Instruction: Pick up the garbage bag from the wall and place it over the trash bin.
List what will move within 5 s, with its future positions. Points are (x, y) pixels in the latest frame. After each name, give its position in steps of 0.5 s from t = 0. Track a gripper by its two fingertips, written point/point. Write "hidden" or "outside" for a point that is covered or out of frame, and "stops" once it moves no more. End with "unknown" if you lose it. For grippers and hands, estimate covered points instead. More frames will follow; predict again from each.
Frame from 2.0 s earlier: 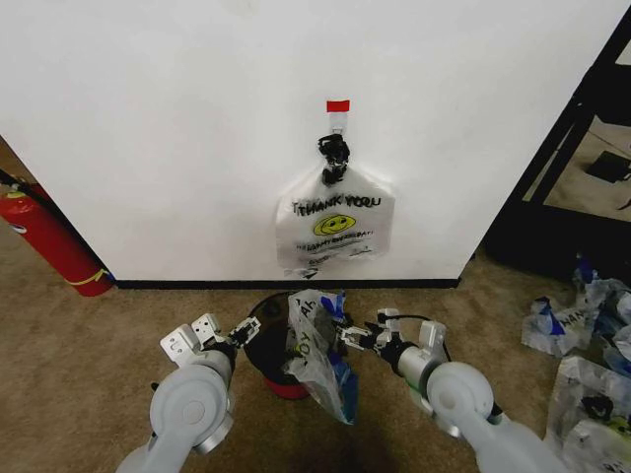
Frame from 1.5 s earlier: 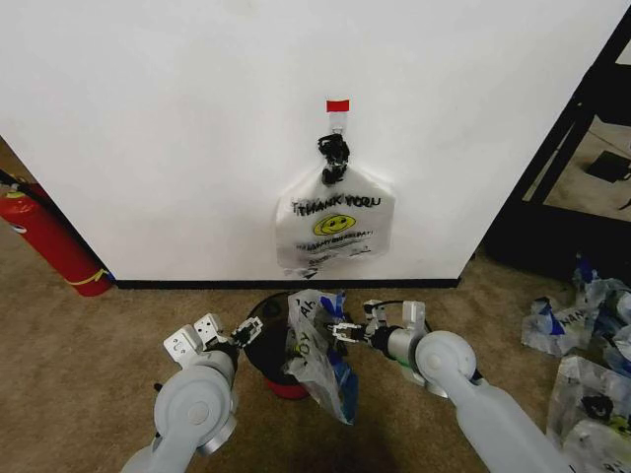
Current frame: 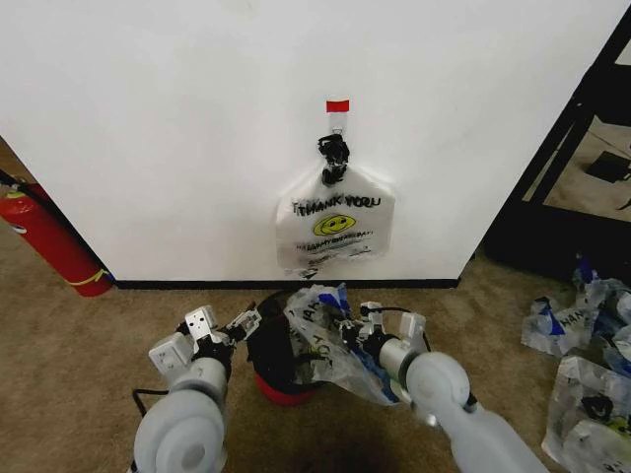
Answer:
translucent smiley garbage bag with blue handles: (335, 345) (337, 341) (335, 344) (334, 340) (332, 341) (328, 343) (322, 336) (315, 326) (313, 315) (318, 303) (317, 300)
red trash bin with black rim: (293, 347) (307, 340) (305, 354) (306, 349) (305, 347) (305, 347) (309, 339) (311, 333) (314, 324) (319, 310) (322, 307)
robot's left gripper: (216, 323)/(253, 304) (275, 312)/(316, 324) (278, 315)/(317, 321) (288, 310)/(319, 323) (301, 305)/(310, 308) (291, 297)/(291, 297) (258, 294)/(258, 294) (249, 289)/(249, 289) (258, 300)/(258, 300) (253, 284)/(270, 289) (222, 283)/(258, 294)
robot's right gripper: (333, 316)/(333, 316) (345, 307)/(345, 307) (337, 317)/(336, 317) (337, 313)/(337, 313) (336, 311)/(336, 311) (338, 313)/(338, 313) (346, 306)/(346, 306) (352, 302)/(352, 302) (353, 292)/(353, 292) (359, 290)/(359, 290) (364, 288)/(363, 288)

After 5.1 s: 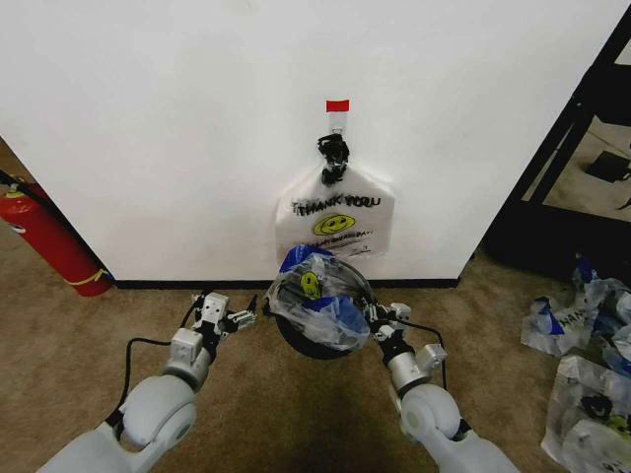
translucent smiley garbage bag with blue handles: (317, 300) (306, 323) (303, 327) (300, 330) (301, 328) (307, 318) (313, 308) (317, 304) (316, 303) (311, 304) (305, 309)
red trash bin with black rim: (322, 306) (309, 329) (306, 332) (303, 334) (303, 332) (309, 324) (318, 310) (321, 304) (320, 303) (315, 305) (309, 310)
robot's left gripper: (216, 284)/(253, 295) (277, 322)/(315, 340) (284, 331)/(307, 347) (289, 337)/(314, 358) (301, 339)/(313, 349) (310, 339)/(310, 339) (302, 357)/(302, 357) (285, 356)/(285, 357) (274, 348)/(274, 348) (267, 343)/(272, 353) (214, 308)/(231, 334)
robot's right gripper: (363, 289)/(363, 289) (343, 300)/(342, 300) (336, 306)/(335, 306) (335, 303)/(335, 303) (337, 301)/(336, 301) (343, 296)/(342, 296) (357, 283)/(357, 283) (368, 284)/(368, 284) (361, 290)/(361, 290) stops

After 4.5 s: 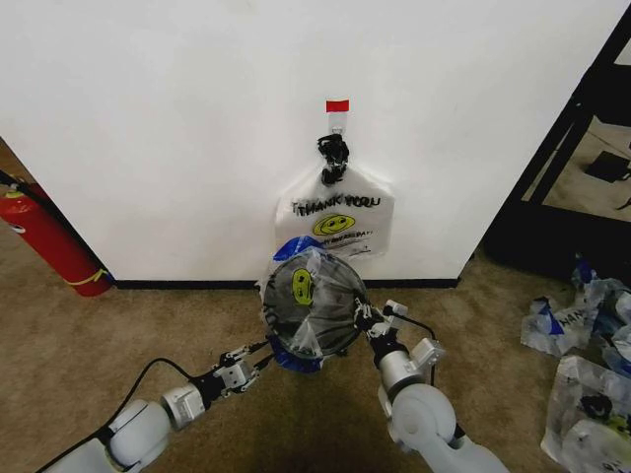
translucent smiley garbage bag with blue handles: (311, 304) (305, 309) (299, 315) (293, 321) (277, 325) (261, 329) (258, 329) (257, 328) (257, 329) (256, 330) (266, 330)
red trash bin with black rim: (315, 305) (309, 310) (302, 316) (296, 322) (281, 327) (266, 331) (264, 333) (264, 333) (265, 333) (266, 333) (273, 332)
robot's left gripper: (267, 343)/(272, 353) (214, 308)/(231, 334) (271, 318)/(300, 326) (286, 325)/(295, 326) (278, 324)/(278, 324) (263, 308)/(263, 308) (262, 304)/(262, 304) (275, 312)/(275, 312) (285, 299)/(286, 299) (273, 315)/(273, 315) (272, 330)/(272, 330)
robot's right gripper: (357, 291)/(357, 290) (360, 293)/(360, 293) (349, 296)/(349, 296) (334, 297)/(334, 297) (316, 299)/(316, 299) (305, 305)/(305, 305) (301, 308)/(301, 308) (307, 303)/(307, 303) (297, 315)/(296, 315) (308, 304)/(307, 304) (308, 302)/(308, 302)

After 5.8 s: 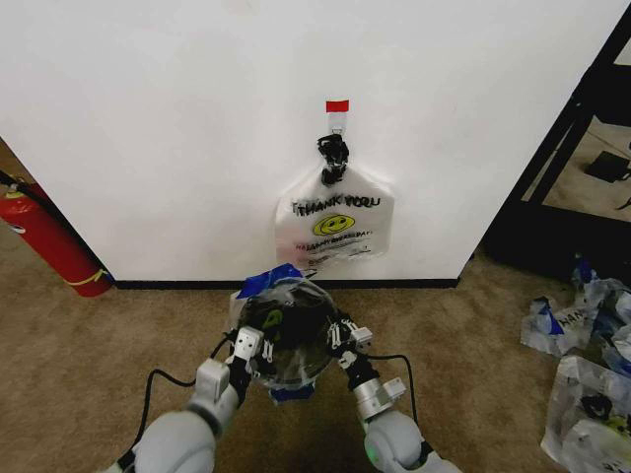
translucent smiley garbage bag with blue handles: (284, 331) (286, 336) (289, 342) (290, 346) (283, 353) (287, 347) (296, 336) (307, 323) (320, 306) (320, 304) (315, 307)
red trash bin with black rim: (288, 330) (290, 336) (293, 342) (294, 347) (284, 353) (288, 348) (298, 337) (310, 322) (323, 301) (324, 298) (319, 302)
robot's left gripper: (277, 327)/(277, 327) (252, 294)/(268, 304) (241, 277)/(274, 298) (237, 257)/(261, 269) (244, 276)/(248, 277) (263, 276)/(267, 279) (254, 266)/(267, 289) (224, 246)/(250, 276) (244, 314)/(275, 341) (254, 318)/(286, 341) (248, 314)/(277, 339)
robot's right gripper: (329, 303)/(329, 303) (337, 305)/(337, 305) (334, 310)/(333, 310) (333, 314)/(332, 314) (325, 314)/(325, 315) (329, 312)/(328, 312) (336, 309)/(336, 309) (350, 299)/(350, 299) (371, 293)/(370, 293) (367, 296)/(367, 296) (363, 303)/(363, 303)

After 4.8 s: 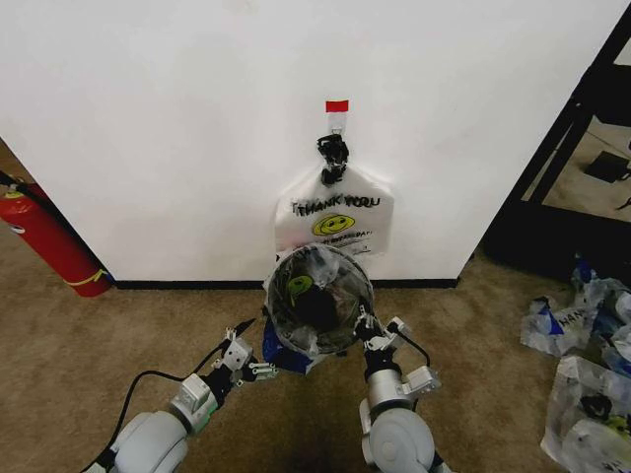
translucent smiley garbage bag with blue handles: (317, 305) (313, 307) (312, 310) (312, 329) (314, 345) stops
red trash bin with black rim: (320, 300) (318, 301) (315, 306) (314, 327) (315, 345) stops
robot's left gripper: (252, 320)/(283, 345) (243, 313)/(271, 338) (274, 331)/(288, 375) (244, 310)/(260, 350) (247, 314)/(262, 355) (247, 311)/(263, 352) (254, 316)/(270, 356) (250, 314)/(266, 354) (250, 317)/(266, 357) (282, 312)/(312, 345) (289, 324)/(318, 355)
robot's right gripper: (364, 298)/(364, 298) (361, 303)/(360, 303) (357, 302)/(357, 302) (357, 326)/(357, 325) (358, 331)/(356, 329) (375, 344)/(356, 333) (384, 348)/(352, 336) (375, 329)/(347, 328) (363, 328)/(348, 337) (370, 331)/(352, 335) (364, 331)/(345, 335)

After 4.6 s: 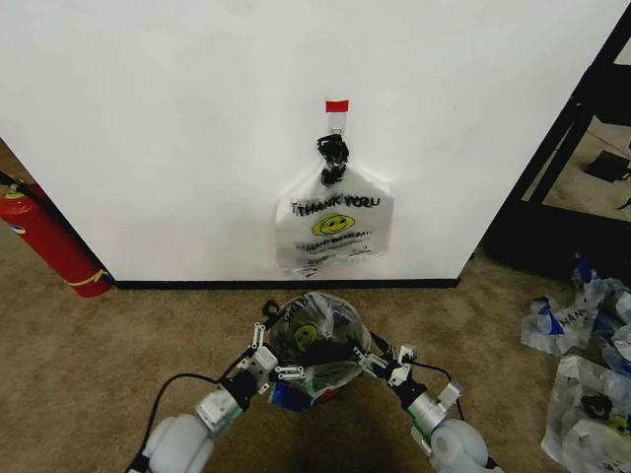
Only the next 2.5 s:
robot's left gripper: (285, 313)/(315, 344) (290, 328)/(318, 358) (291, 334)/(318, 365) (291, 331)/(319, 361) (234, 265)/(276, 274) (192, 245)/(237, 249)
robot's right gripper: (369, 332)/(351, 336) (363, 330)/(345, 335) (370, 323)/(352, 328) (378, 314)/(362, 319) (455, 253)/(415, 256) (498, 277)/(441, 279)

